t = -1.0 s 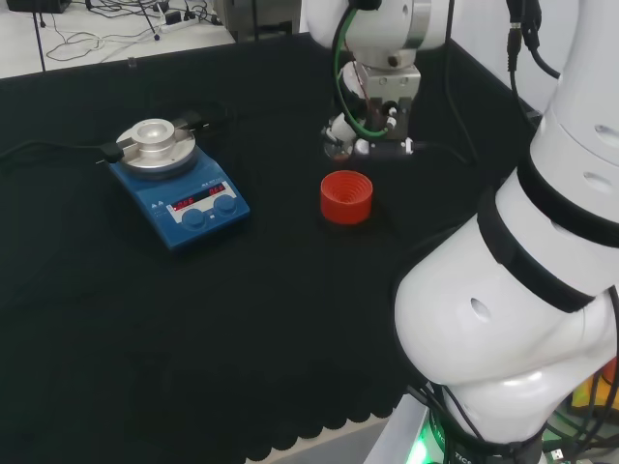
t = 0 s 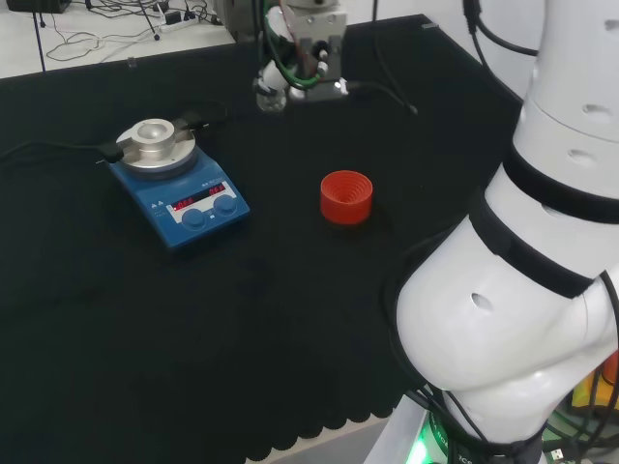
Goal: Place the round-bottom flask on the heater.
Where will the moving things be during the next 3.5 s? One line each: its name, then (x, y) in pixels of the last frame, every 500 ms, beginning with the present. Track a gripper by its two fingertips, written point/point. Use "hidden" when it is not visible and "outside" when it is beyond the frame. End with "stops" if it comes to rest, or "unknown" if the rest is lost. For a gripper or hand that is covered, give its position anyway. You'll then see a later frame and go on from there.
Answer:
round-bottom glass flask: (271, 96) (232, 93) (193, 91) (167, 102) (153, 114) (152, 117) (152, 121) (151, 124)
robot gripper: (261, 87)/(279, 81) (222, 84)/(239, 78) (184, 80)/(199, 75) (158, 92)/(173, 87) (143, 101)/(160, 96) (143, 102)/(160, 98) stops

